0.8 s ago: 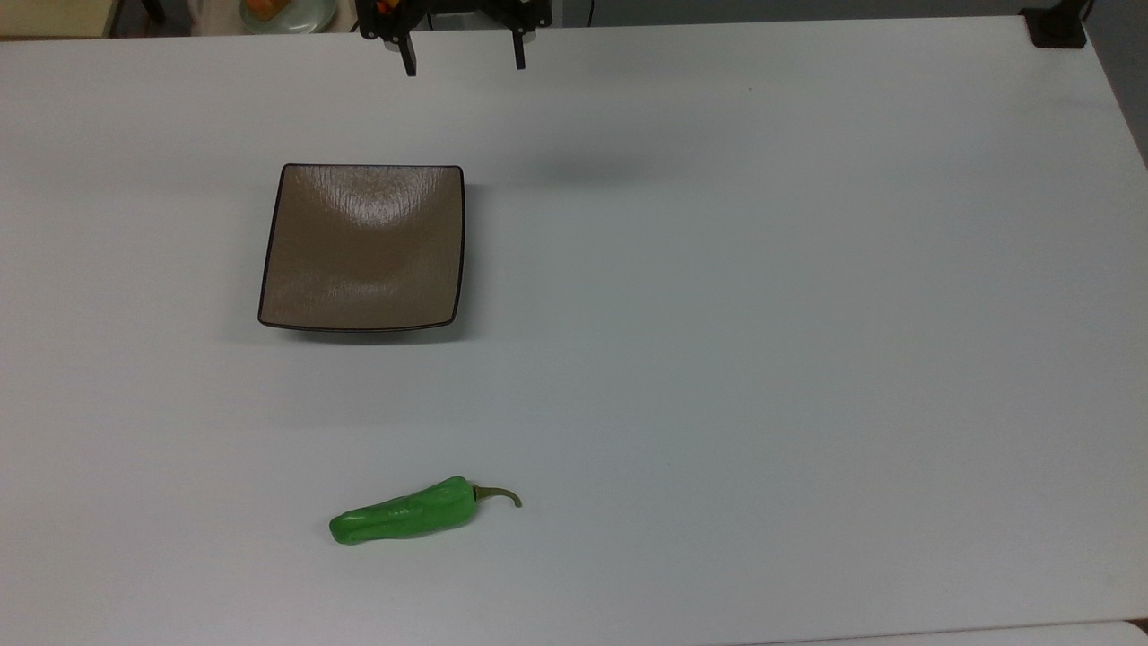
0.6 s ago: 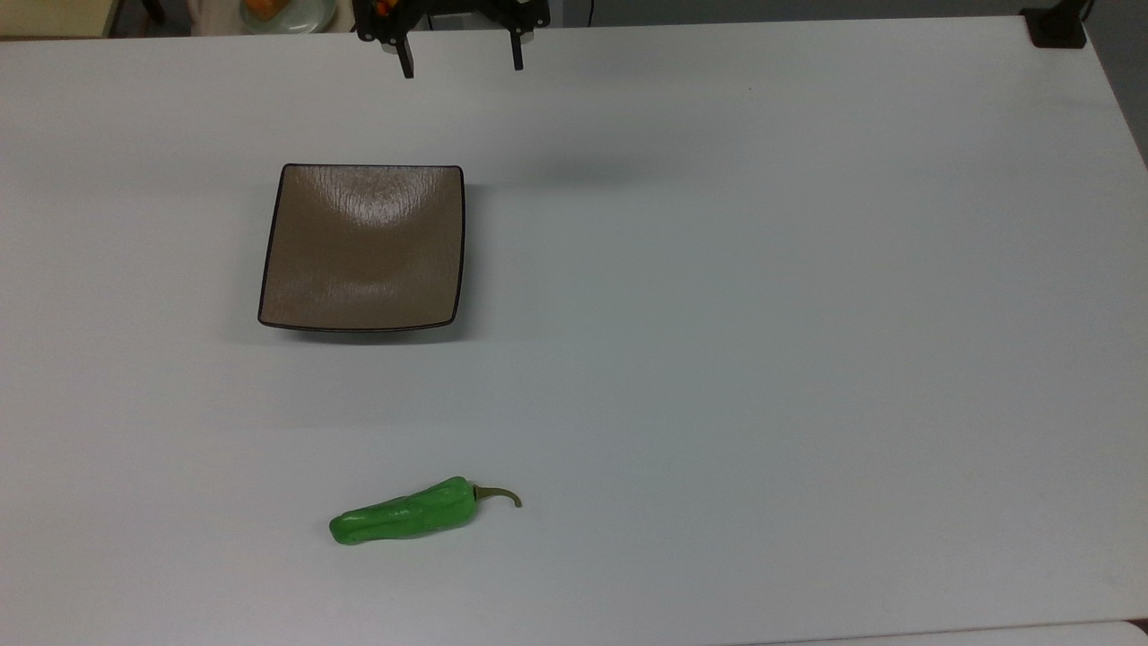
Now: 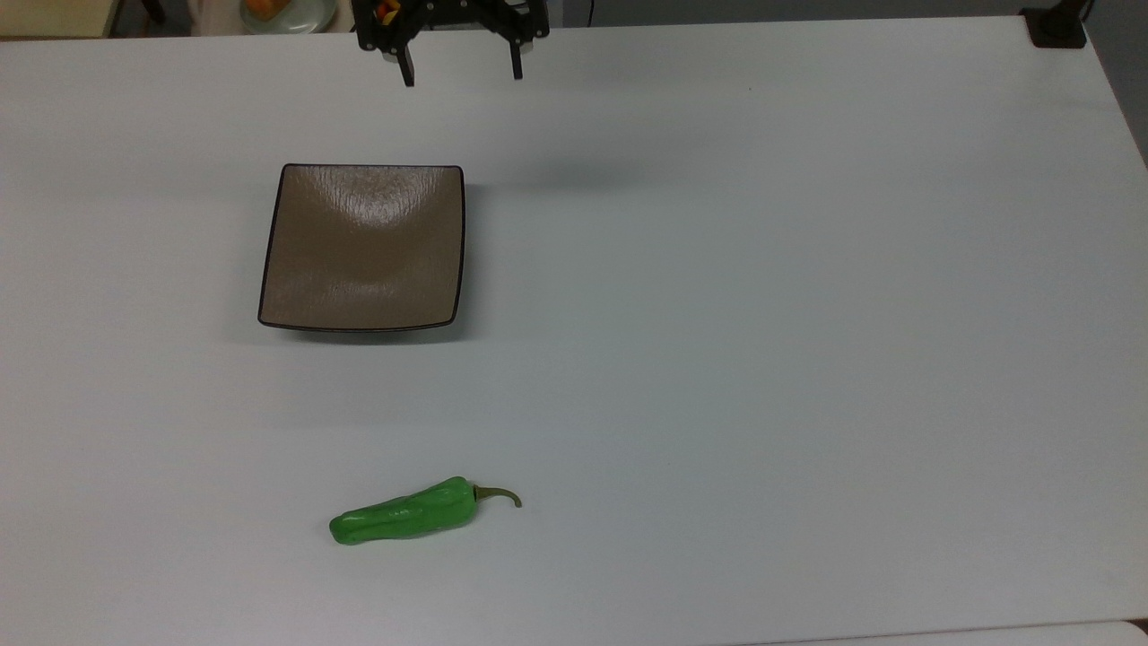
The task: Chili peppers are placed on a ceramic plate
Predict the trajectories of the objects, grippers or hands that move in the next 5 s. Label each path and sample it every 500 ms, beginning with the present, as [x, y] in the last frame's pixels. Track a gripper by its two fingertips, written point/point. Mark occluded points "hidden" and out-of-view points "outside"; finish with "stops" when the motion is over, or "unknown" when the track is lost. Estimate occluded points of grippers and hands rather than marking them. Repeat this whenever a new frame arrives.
green chili pepper: [413, 513] [413, 513] [413, 513] [413, 513] [413, 513] [413, 513] [412, 509] [409, 501] [406, 500] [380, 490] [347, 422]
gripper: [414, 82]/[511, 75] [417, 161]/[503, 192] [407, 289]/[444, 355] [384, 382]/[397, 448] [373, 433]/[376, 496] [384, 460]/[390, 522] [389, 472]/[398, 529] [394, 487]/[400, 525] [393, 492]/[398, 522] [368, 486]/[374, 516] [330, 417]/[338, 447]

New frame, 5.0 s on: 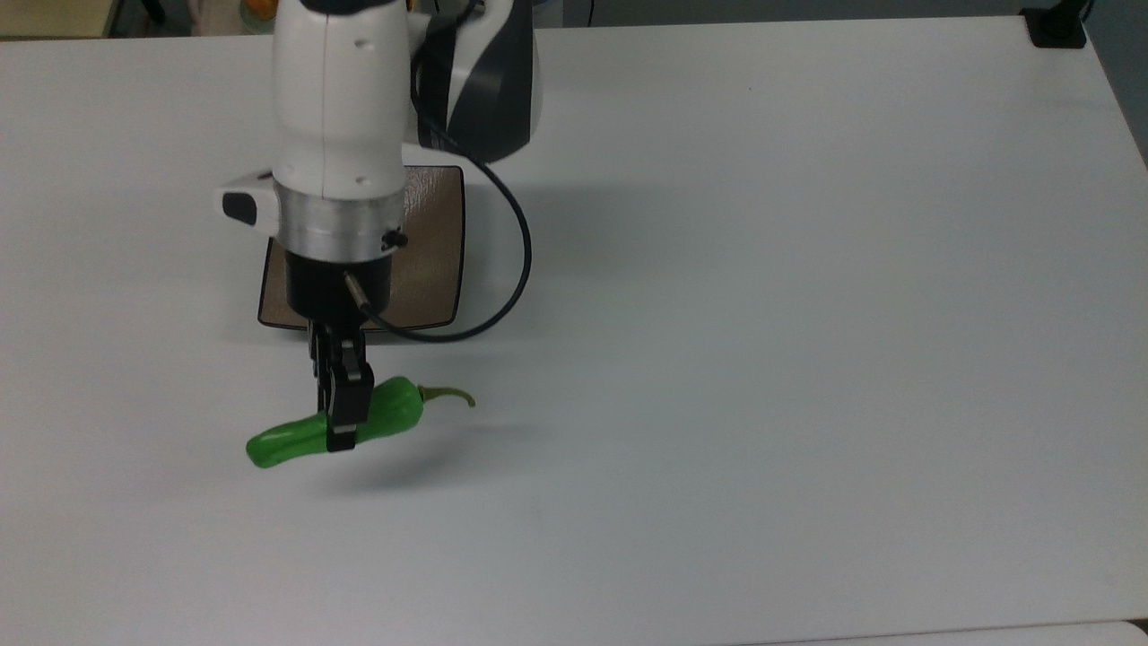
green chili pepper: [346, 424] [395, 343] [419, 253] [399, 204] [362, 187] [357, 210] [352, 228] [357, 232] [362, 235] stops
gripper: [330, 418]/[339, 449] [372, 337]/[398, 363] [404, 247]/[447, 258] [380, 203]/[425, 198] [347, 191]/[388, 184] [339, 214]/[377, 210] [334, 234]/[371, 231] [337, 238]/[375, 236] [344, 239]/[381, 236] [328, 236]/[393, 231] [312, 224]/[391, 220]

